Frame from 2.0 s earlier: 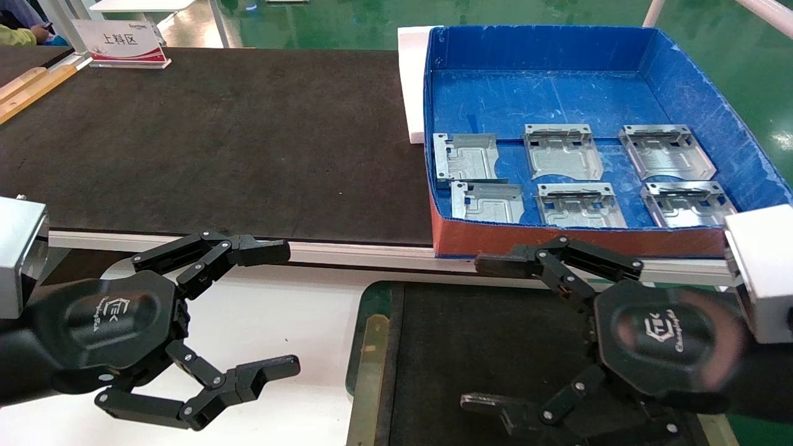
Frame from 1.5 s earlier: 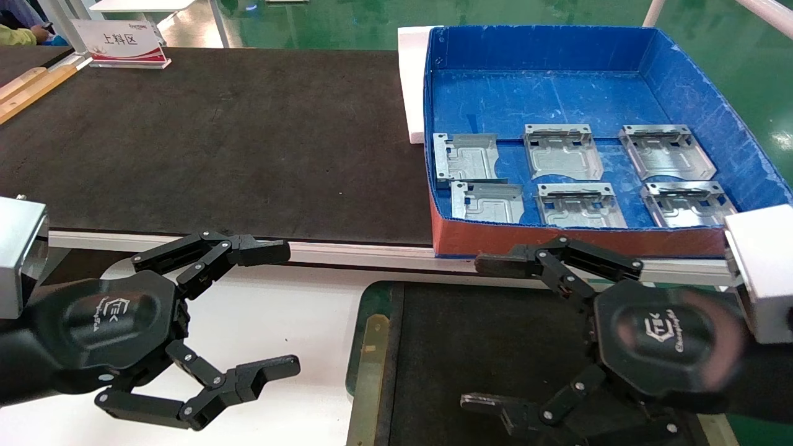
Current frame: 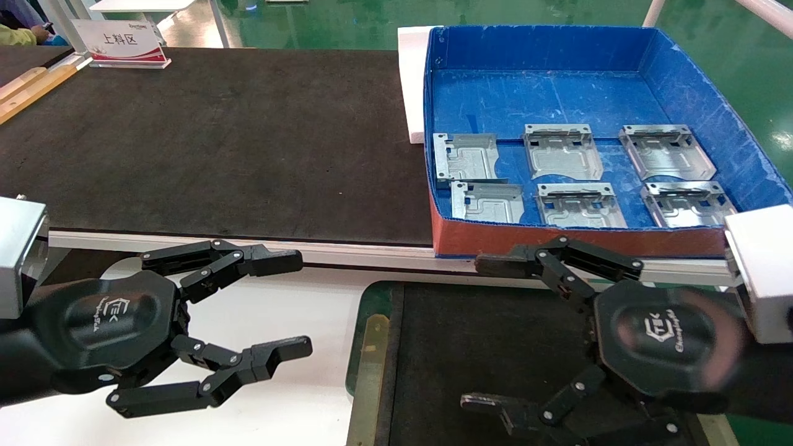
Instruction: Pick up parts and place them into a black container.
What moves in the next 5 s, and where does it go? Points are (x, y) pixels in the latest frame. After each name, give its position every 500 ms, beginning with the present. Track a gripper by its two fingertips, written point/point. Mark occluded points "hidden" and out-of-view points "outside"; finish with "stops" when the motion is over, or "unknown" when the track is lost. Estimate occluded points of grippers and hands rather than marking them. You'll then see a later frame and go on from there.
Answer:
left gripper: (301, 260)/(311, 346) (312, 279)/(317, 320) (308, 269)/(315, 331) (297, 257)/(307, 352) (289, 251)/(299, 364) stops
right gripper: (477, 265)/(462, 401) (501, 258)/(481, 379) (546, 185)/(512, 259) (595, 142)/(549, 186) (638, 110)/(584, 138) (657, 118)/(600, 133) (658, 146)/(611, 155) (655, 155)/(616, 162) (647, 153)/(613, 160) (636, 152)/(619, 154) (631, 152)/(625, 154)

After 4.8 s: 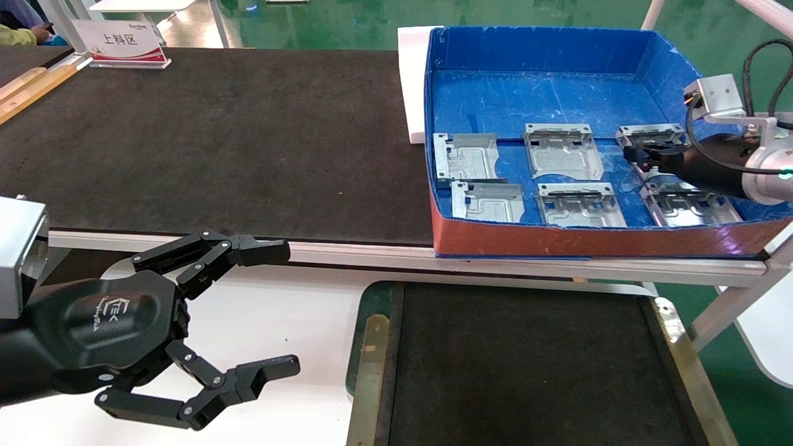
silver metal bracket: (663, 151) (665, 151) (658, 126) (642, 107) (547, 175) (474, 295) (463, 361) (462, 370) (447, 360) (431, 349) (436, 348)
right gripper: (631, 152)/(624, 154) (632, 152)/(626, 154) (627, 132)/(621, 134) (613, 121)/(607, 124) (525, 205)/(521, 209) (460, 337)/(458, 342) (453, 401)/(452, 406) (453, 405)/(453, 410) (436, 391)/(436, 396) (419, 378)/(419, 383) (423, 377)/(423, 382)

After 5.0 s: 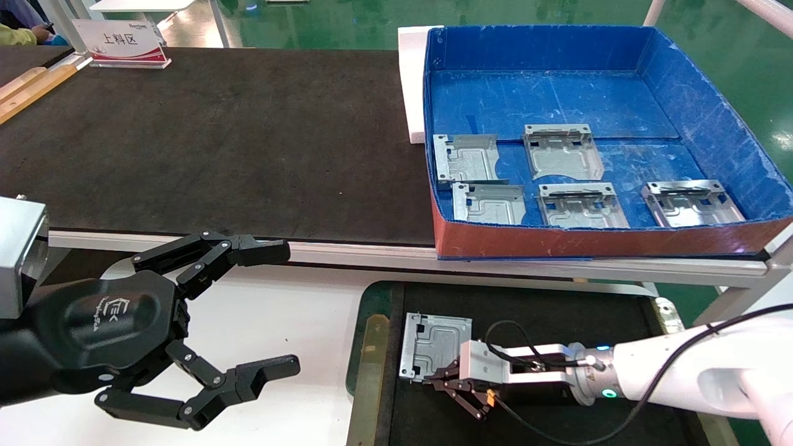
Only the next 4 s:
right gripper: (423, 377)/(423, 382) (423, 377)/(423, 383) (429, 347)/(426, 379) (425, 304)/(421, 372) (429, 279)/(428, 371) (431, 268)/(429, 368) (444, 261)/(435, 364) (458, 257)/(443, 366) (470, 258)/(453, 380)

